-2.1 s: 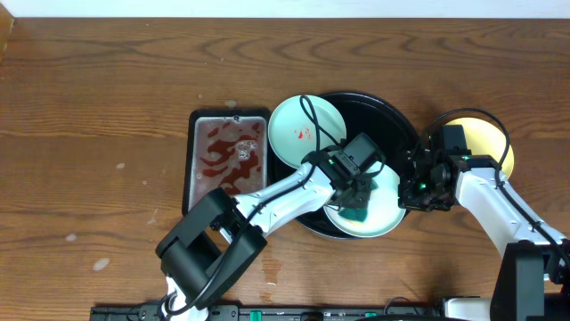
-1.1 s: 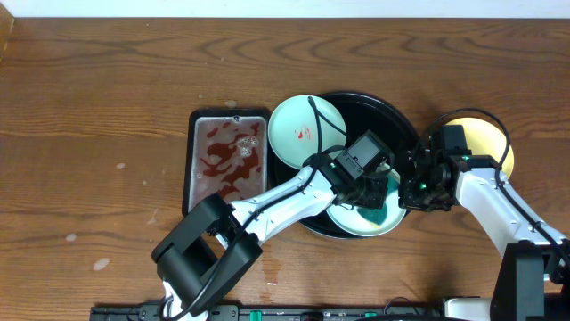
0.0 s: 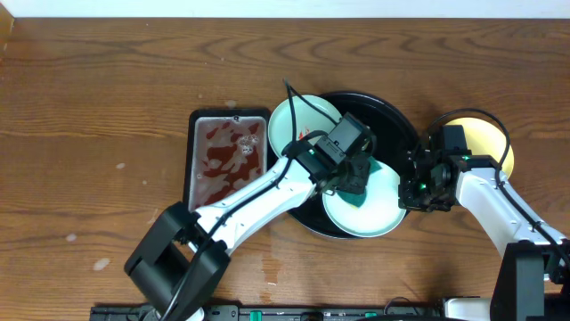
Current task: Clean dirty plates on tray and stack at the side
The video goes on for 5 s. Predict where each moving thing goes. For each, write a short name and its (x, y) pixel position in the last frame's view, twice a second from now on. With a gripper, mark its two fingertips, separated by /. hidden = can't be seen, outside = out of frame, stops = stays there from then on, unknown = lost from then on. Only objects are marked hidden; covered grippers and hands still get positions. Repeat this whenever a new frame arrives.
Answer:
green and yellow sponge: (358, 182) (379, 193) (355, 185) (340, 178) (295, 172) (250, 166) (222, 165) (220, 170) (221, 172) (222, 176) (222, 177)
mint green plate: (363, 198) (365, 198) (363, 198) (363, 198) (363, 198) (362, 199) (375, 187) (408, 157) (409, 144) (384, 134) (381, 129)
robot's left gripper: (359, 178)/(361, 179) (382, 188)/(384, 189) (353, 184)/(355, 184) (340, 174)/(343, 174) (285, 157)/(288, 157) (229, 141)/(231, 140) (218, 157)/(220, 157) (216, 163)/(218, 163) (218, 162)/(220, 162) (220, 170)/(222, 170) (220, 170)/(222, 170)
robot's right gripper: (404, 201)/(404, 201) (404, 202)/(404, 202) (404, 202)/(404, 202) (404, 202)/(404, 202) (403, 203)/(406, 203) (400, 205)/(400, 205) (411, 186)/(411, 186) (454, 152)/(454, 152) (455, 137)/(455, 137) (422, 117)/(422, 117) (416, 112)/(416, 112)

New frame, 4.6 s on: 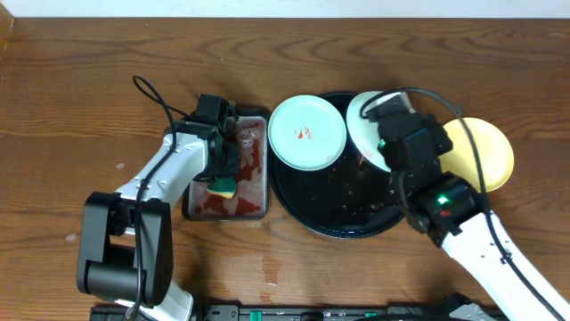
robot's left gripper: (220, 170)/(222, 170) (218, 170)/(224, 169) (209, 172)/(233, 170) (221, 179)/(223, 179) (210, 174)/(233, 171) (210, 162)/(236, 159) (221, 161)/(223, 161) (208, 157)/(232, 155) (207, 175)/(229, 173) (219, 180)/(221, 179) (210, 177)/(227, 175)

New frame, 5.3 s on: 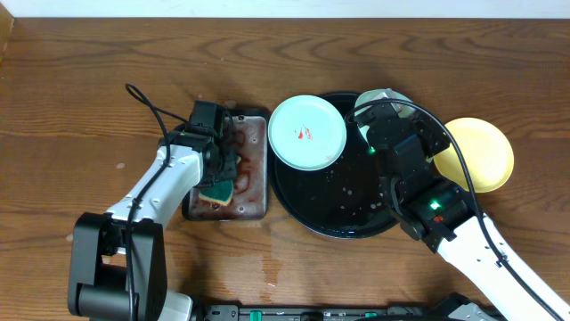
mint green plate: (385, 126) (385, 126) (387, 125) (391, 121) (458, 142) (473, 152) stops
mint green plate: (307, 133) (307, 133) (307, 133) (307, 133) (307, 133) (307, 133) (307, 133) (307, 133) (307, 133) (309, 137) (319, 148)
robot's right gripper: (420, 111)/(420, 111) (420, 111)/(420, 111) (422, 111)/(422, 111) (430, 110)/(430, 110) (503, 150)/(503, 150) (509, 174)/(509, 174) (483, 142)/(500, 157) (412, 128)/(437, 130) (350, 115)/(368, 110) (341, 131)/(345, 130) (372, 136)/(372, 136)

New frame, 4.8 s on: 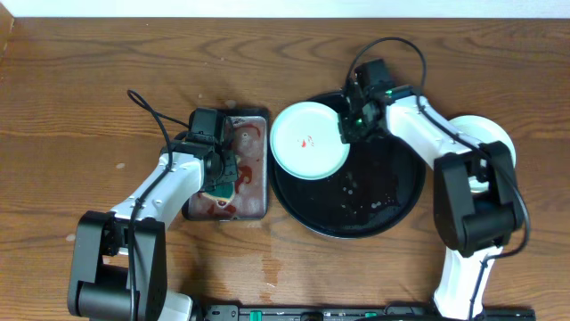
green and yellow sponge: (223, 180) (223, 180) (222, 180) (223, 176) (224, 163) (224, 155) (226, 151) (223, 149) (226, 147) stops
mint green plate: (310, 141) (333, 160) (346, 172) stops
robot's left gripper: (220, 173)/(222, 173) (220, 173)/(222, 173) (213, 176)/(229, 174) (218, 181)/(220, 181) (225, 159)/(227, 159) (219, 152)/(221, 152) (225, 150)/(226, 150) (218, 147)/(219, 147) (222, 145)/(224, 145) stops
robot's right gripper: (347, 133)/(347, 133) (387, 153)/(387, 153) (386, 170)/(386, 170) stops

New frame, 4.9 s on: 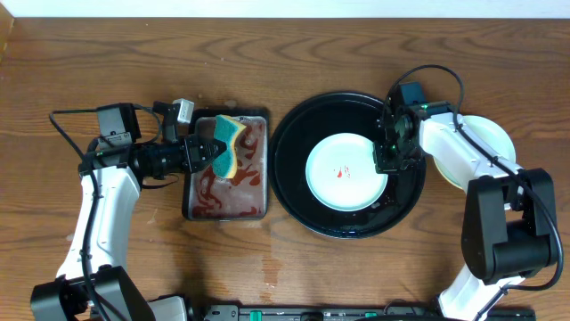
green and yellow sponge: (227, 147) (240, 140) (253, 133) (266, 127) (327, 157) (340, 174) (334, 171) (353, 169) (344, 176) (321, 165) (330, 156)
robot's left gripper: (223, 145)/(224, 145) (223, 140)/(224, 140) (231, 132)/(233, 132) (264, 125)/(266, 125) (332, 162)/(333, 162) (347, 180)/(349, 180) (318, 169)/(320, 169) (354, 169)/(356, 169) (344, 178)/(346, 178) (316, 161)/(318, 161) (337, 157)/(339, 158)
robot's right gripper: (386, 170)/(386, 170) (386, 170)/(386, 170) (386, 170)/(386, 170) (386, 170)/(386, 170) (381, 181)/(381, 181) stops

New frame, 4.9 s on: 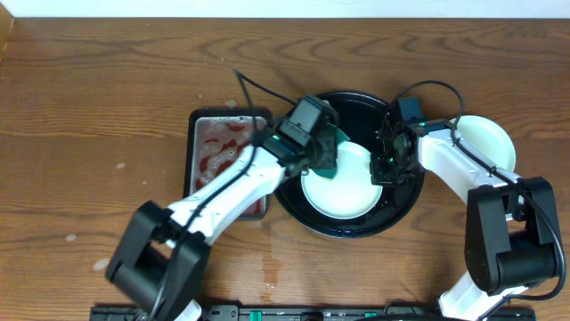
green and yellow sponge: (329, 152) (336, 170) (322, 172) (278, 156) (252, 155) (241, 165) (229, 174) (224, 178) stops
robot's left gripper: (330, 152)/(332, 152) (343, 175)/(344, 175) (316, 169)/(318, 169) (286, 153)/(288, 153) (229, 155)/(231, 155) (223, 172)/(225, 172) stops
robot's right gripper: (379, 181)/(379, 181) (379, 181)/(379, 181) (379, 181)/(379, 181) (378, 180)/(378, 180) (376, 180)/(378, 180) (377, 180)/(377, 180) (371, 181)/(381, 181) (382, 183)/(391, 184) (379, 183)/(383, 183) (379, 181)/(379, 181) (374, 175)/(374, 175)

